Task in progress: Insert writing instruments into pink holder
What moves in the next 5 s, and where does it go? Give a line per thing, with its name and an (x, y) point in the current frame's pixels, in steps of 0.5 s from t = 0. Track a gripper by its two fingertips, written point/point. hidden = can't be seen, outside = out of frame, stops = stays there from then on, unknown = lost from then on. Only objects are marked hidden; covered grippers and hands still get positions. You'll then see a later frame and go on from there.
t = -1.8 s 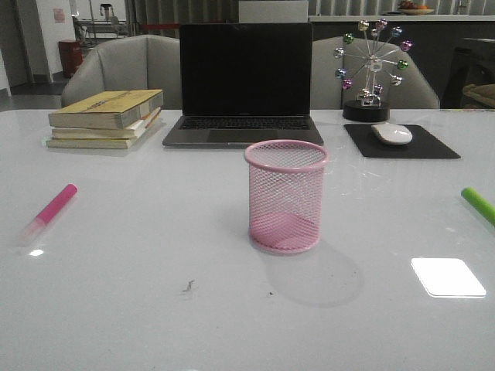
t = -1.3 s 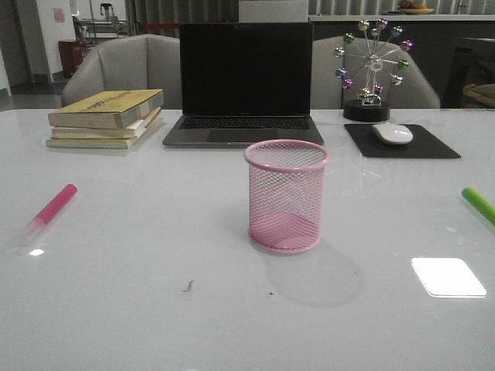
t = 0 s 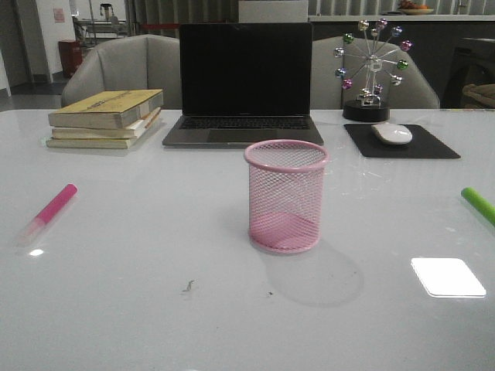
green pen: (490, 214) (490, 214) (490, 214) (490, 214) (490, 214) (490, 214) (491, 214) (492, 212) (464, 136) (414, 65) (309, 58)
robot's right gripper: outside outside outside outside (470, 197)/outside (463, 207)/outside (463, 207)/outside (471, 211)/outside (459, 134)/(485, 135) outside (292, 8)/(317, 9)

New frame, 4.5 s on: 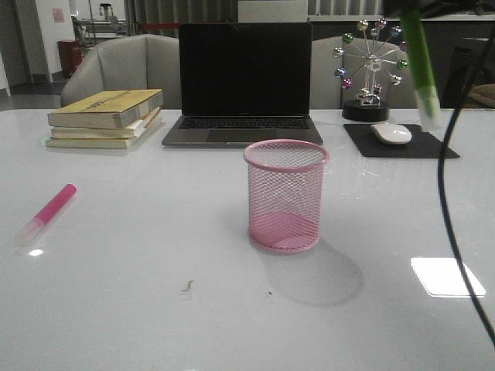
green pen: (419, 66) (310, 54) (294, 135) (282, 182) stops
robot's left gripper: outside outside outside outside outside outside outside outside outside/(21, 123) (37, 171)/(80, 174) (43, 196)/(85, 199)
robot's right gripper: (393, 4)/(420, 5) (294, 3)/(318, 4) (277, 96)/(300, 94) (289, 44)/(328, 43) outside outside outside stops

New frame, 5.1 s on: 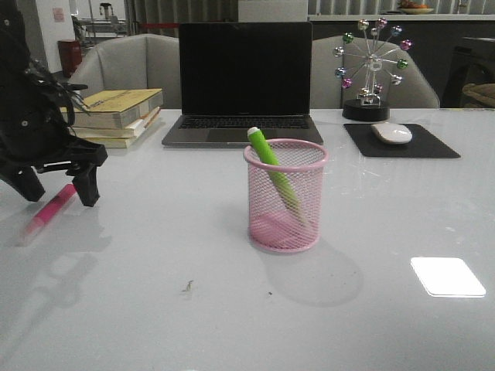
pink pen: (47, 215) (43, 176) (39, 137) (83, 78) (214, 40) (304, 88) (297, 114) (291, 156) (298, 181) stops
robot's left gripper: (43, 199)/(85, 202) (55, 202)/(71, 203) (56, 163)/(71, 163) (81, 27)/(98, 28) outside (323, 64)/(342, 66) (300, 78)/(318, 80) (297, 112)/(317, 115) (295, 92)/(325, 97) (233, 36)/(264, 39) (25, 41)/(46, 47)

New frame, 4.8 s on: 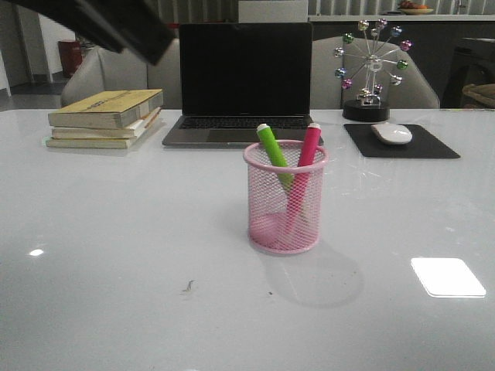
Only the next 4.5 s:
robot's left gripper: (124, 35)/(151, 40) outside outside outside outside outside outside outside stops

